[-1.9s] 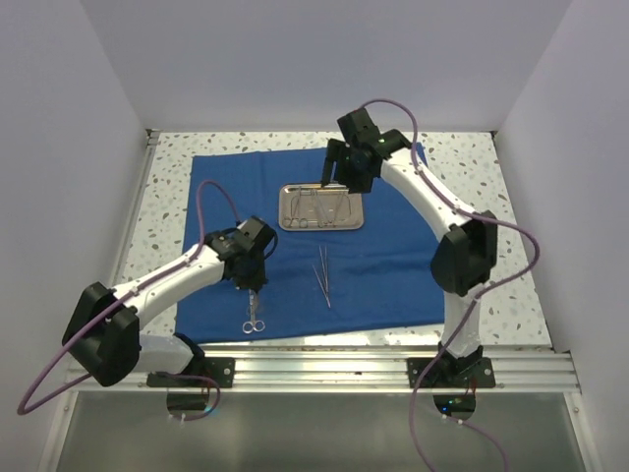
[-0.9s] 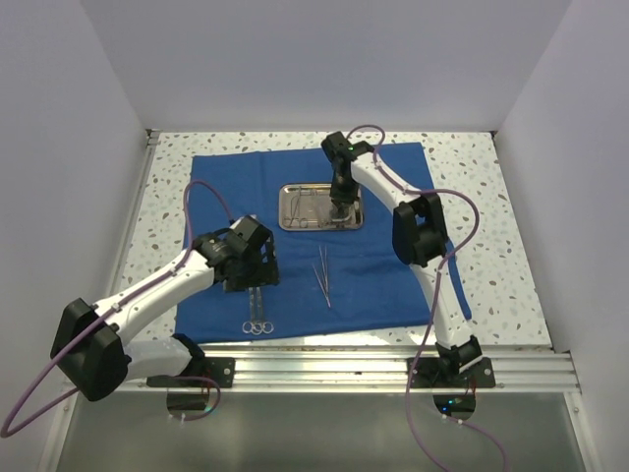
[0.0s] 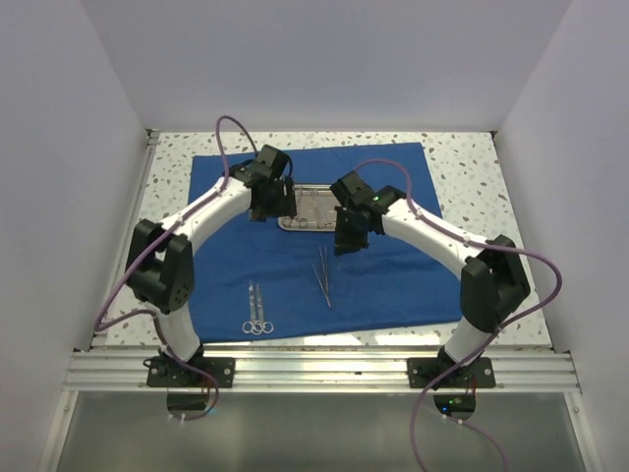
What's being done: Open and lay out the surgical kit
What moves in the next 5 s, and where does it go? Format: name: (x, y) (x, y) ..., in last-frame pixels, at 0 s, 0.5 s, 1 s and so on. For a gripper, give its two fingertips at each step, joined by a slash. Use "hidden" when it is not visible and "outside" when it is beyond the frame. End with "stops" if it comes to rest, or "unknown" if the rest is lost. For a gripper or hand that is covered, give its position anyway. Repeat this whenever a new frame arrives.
thin steel tweezers: (340, 257) (331, 278) stops
ring-handled steel forceps: (296, 210) (296, 210) (296, 210) (296, 210) (296, 210) (294, 209) (264, 281) (260, 314) stops
robot's left gripper: (268, 220)/(292, 217) (286, 207)/(304, 207) (290, 205)/(303, 206) (296, 195)/(302, 196) (300, 193)/(300, 193) (297, 189)/(297, 189) (267, 246)/(267, 246) (251, 287)/(269, 285) (243, 288)/(270, 285) stops
robot's right gripper: (338, 251)/(338, 251) (315, 276)/(342, 279) (339, 264)/(374, 267) (369, 258)/(405, 265) (372, 260)/(407, 267) (366, 253)/(401, 259) (325, 200)/(355, 204) (314, 196)/(331, 197) (316, 192)/(325, 193) (319, 190)/(328, 191) (314, 190)/(324, 191)

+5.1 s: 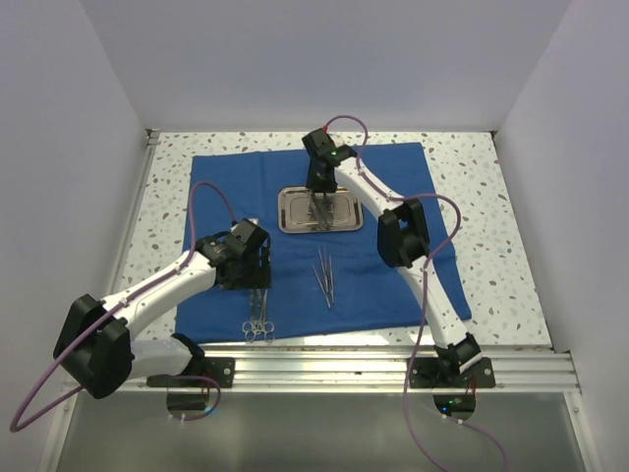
flat steel scalpel handle: (319, 210) (313, 214) (311, 217) (323, 216) (338, 211) (339, 210) (339, 209) (341, 208) (348, 205) (373, 240) (400, 290)
robot's left gripper: (240, 287)/(266, 285) (241, 286)/(265, 285) (241, 287)/(264, 286) (242, 289)/(264, 288) (248, 282)/(269, 281) (253, 278)/(273, 278) (254, 278)/(273, 277) (257, 278)/(277, 277) (254, 276)/(274, 276) (274, 247)/(292, 247) (305, 207)/(321, 209)
robot's right gripper: (312, 190)/(323, 192) (296, 202)/(307, 202) (304, 209)/(316, 207) (337, 214)/(339, 214) (352, 205)/(356, 205) (340, 200)/(357, 202) (335, 193)/(349, 195) (340, 193)/(342, 193) (341, 194)/(343, 194) (373, 198)/(375, 199) (391, 267)/(412, 268)

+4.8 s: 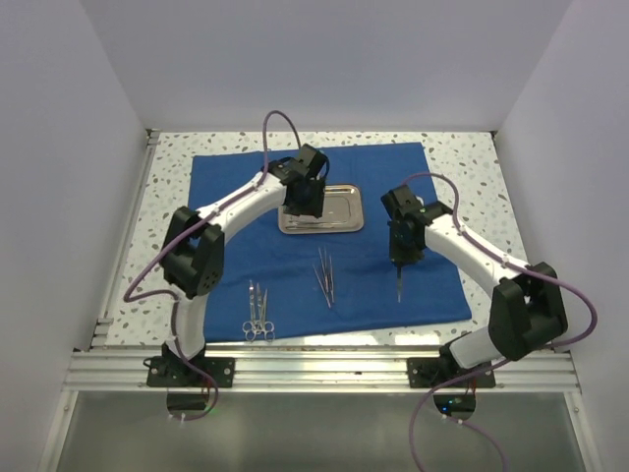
flat steel scalpel handle: (399, 282) (402, 300) stops
flat steel scalpel handle: (318, 192) (318, 192) (318, 192) (318, 192) (318, 192) (316, 194) (313, 199) (312, 201) (313, 202) (347, 230) (373, 262)
robot's left gripper: (300, 214)/(317, 216) (304, 215)/(319, 216) (305, 225)/(319, 225) (310, 210)/(324, 208) (298, 193)/(313, 192) (307, 190)/(318, 188) (309, 191)/(314, 191) (310, 191)/(310, 191) (314, 185)/(314, 185) (343, 185)/(343, 185) (396, 257)/(396, 257)
robot's right gripper: (398, 263)/(400, 263) (392, 262)/(413, 263) (393, 263)/(414, 263) (396, 264)/(417, 264) (398, 266)/(419, 265) (400, 265)/(420, 264) (404, 271)/(424, 271) (406, 272)/(427, 272) (406, 265)/(427, 266) (416, 247)/(442, 250) (444, 233)/(486, 246)

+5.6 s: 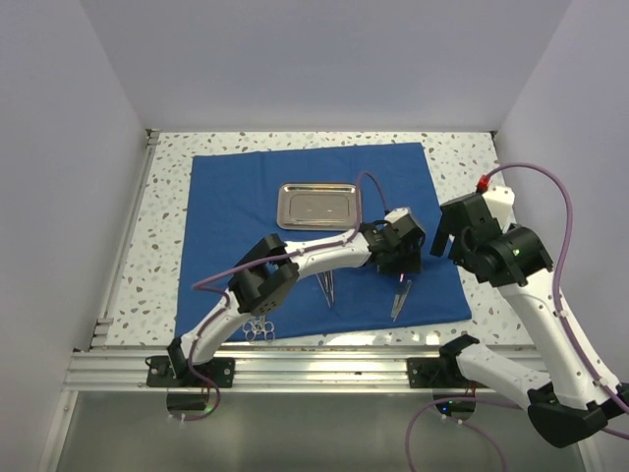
slender steel scalpel handle: (317, 221) (317, 221) (317, 221) (316, 222) (314, 222) (310, 217) (307, 212) (306, 207) (310, 200) (313, 201) (313, 206)
robot's left gripper: (397, 272)/(418, 271) (363, 212)/(395, 212) (293, 208)/(320, 205) (290, 220)/(316, 216) (290, 226)/(315, 219) (286, 212)/(307, 204) (293, 197)/(296, 196) (300, 189)/(300, 189) (306, 179)/(306, 179) (310, 177)/(310, 177) (321, 183)/(329, 181)
robot's right gripper: (446, 245)/(488, 258) (440, 241)/(481, 253) (434, 239)/(475, 250) (431, 238)/(472, 248) (430, 238)/(471, 247) (429, 238)/(469, 245) (427, 239)/(467, 245) (427, 238)/(468, 246) (426, 237)/(466, 245) (431, 233)/(472, 243) (436, 230)/(477, 240)

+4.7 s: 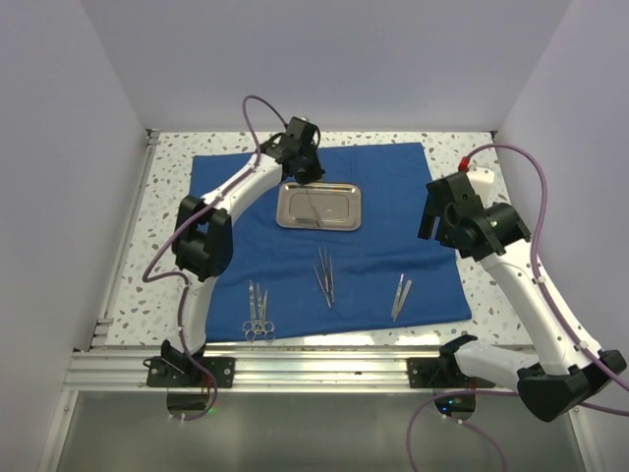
slender steel scalpel handle: (313, 205) (314, 207) (316, 213) (316, 218) (316, 218) (320, 216) (346, 235) (387, 280) (395, 292) stops
robot's left gripper: (322, 179)/(322, 179) (313, 195)/(325, 192) (313, 217)/(326, 215) (312, 222)/(323, 221) (314, 221)/(316, 221) (321, 209)/(322, 209) (339, 227)/(340, 227) (395, 287)/(397, 287) (388, 300)/(411, 300) (338, 233)/(371, 230) (208, 186)/(245, 176)
robot's right gripper: (434, 230)/(475, 240) (438, 230)/(480, 241) (441, 232)/(483, 243) (441, 232)/(483, 243) (443, 231)/(484, 243) (442, 228)/(484, 238) (455, 198)/(499, 210) (448, 202)/(491, 215) (450, 210)/(493, 223) (414, 200)/(454, 209) (407, 199)/(445, 206)

